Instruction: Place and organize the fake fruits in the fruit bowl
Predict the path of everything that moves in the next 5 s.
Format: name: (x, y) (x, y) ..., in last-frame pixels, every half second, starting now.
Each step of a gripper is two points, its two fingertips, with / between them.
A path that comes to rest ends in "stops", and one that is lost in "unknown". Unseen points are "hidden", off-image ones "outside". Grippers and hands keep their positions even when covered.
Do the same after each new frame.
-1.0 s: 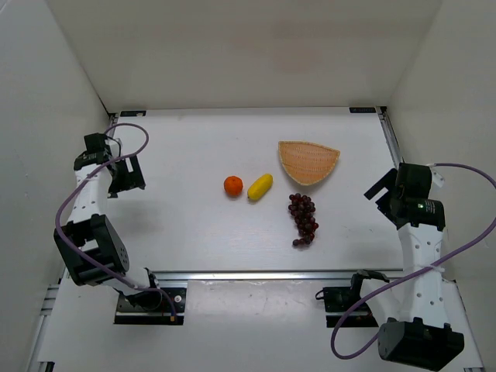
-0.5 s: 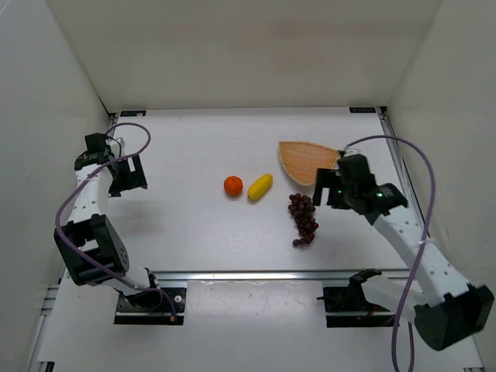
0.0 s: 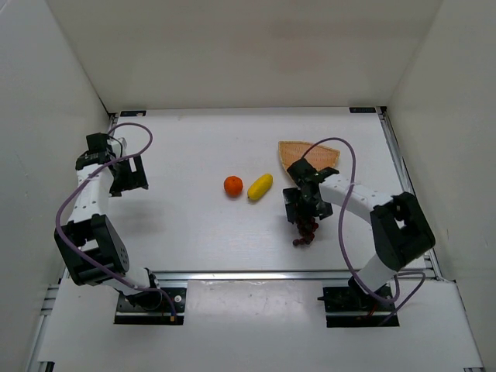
dark red grape bunch: (303, 219) (289, 203) (304, 142) (308, 154) stops
yellow oblong fruit: (260, 187) (260, 187) (260, 187) (260, 187) (260, 187) (261, 186) (290, 164) (328, 159) stops
robot's left gripper: (122, 194)/(147, 187) (122, 195)/(147, 188) (125, 198)/(149, 191) (124, 198)/(148, 192) (127, 198)/(152, 192) (130, 196)/(155, 193) (181, 172)/(203, 182) (218, 181)/(236, 194) (224, 184)/(240, 196) (227, 183)/(240, 192) (274, 132)/(286, 144)
robot's right gripper: (294, 221)/(319, 218) (288, 212)/(296, 211) (301, 138)/(310, 140) (291, 148)/(316, 152) (255, 180)/(276, 191) (257, 188)/(268, 193) (317, 136)/(328, 143) (325, 157)/(336, 163) (317, 155)/(338, 165) (327, 156)/(349, 168) (329, 173)/(351, 186)

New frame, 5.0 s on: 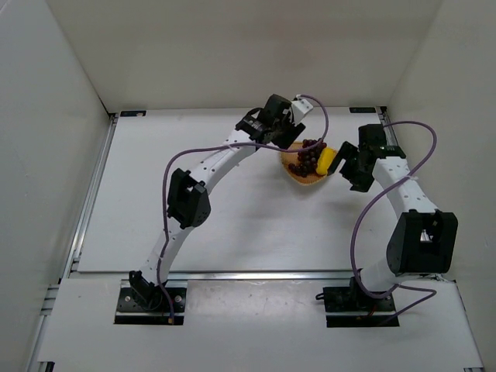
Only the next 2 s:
robot's left gripper: (277, 131)/(290, 143) (283, 147)/(297, 162) (277, 118)/(296, 136) (128, 152)/(155, 153) (99, 186)/(126, 177)
robot's right gripper: (330, 174)/(351, 187) (343, 169)/(364, 184) (349, 167)/(371, 182) (357, 179)/(381, 197) (356, 182)/(379, 201)

